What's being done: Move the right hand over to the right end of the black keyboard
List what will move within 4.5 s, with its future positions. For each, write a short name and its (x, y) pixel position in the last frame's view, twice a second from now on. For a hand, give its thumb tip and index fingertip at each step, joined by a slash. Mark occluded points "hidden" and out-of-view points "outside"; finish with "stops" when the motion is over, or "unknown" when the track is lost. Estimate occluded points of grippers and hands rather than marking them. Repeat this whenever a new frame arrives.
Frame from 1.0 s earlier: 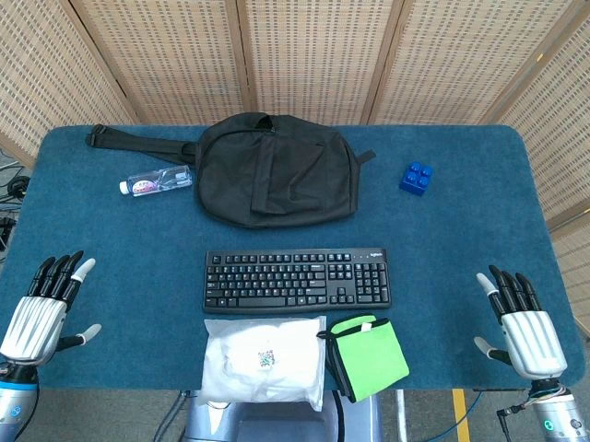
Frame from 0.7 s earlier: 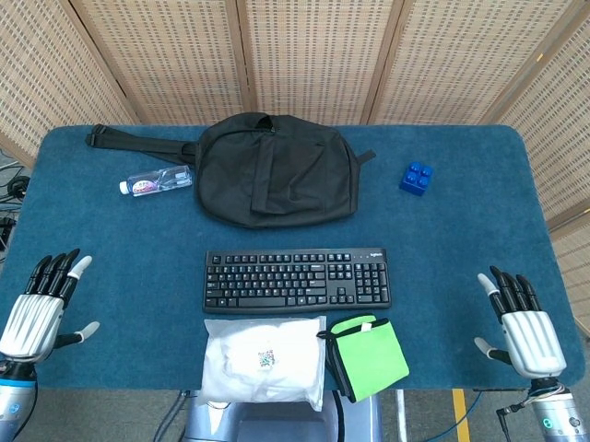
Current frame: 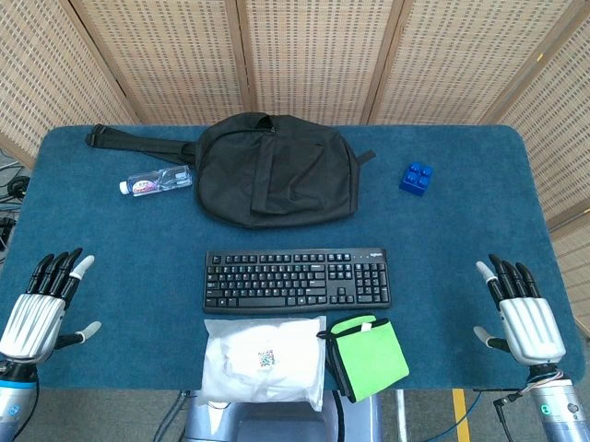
right robot hand: (475, 328)/(478, 262) (462, 294)/(455, 240) (438, 284)/(424, 243) (411, 294)/(399, 262) (392, 294)/(381, 266) (389, 291)/(379, 264) (386, 292)/(375, 265) (385, 292)/(374, 265) (385, 292)/(374, 265) (387, 278)/(376, 248)

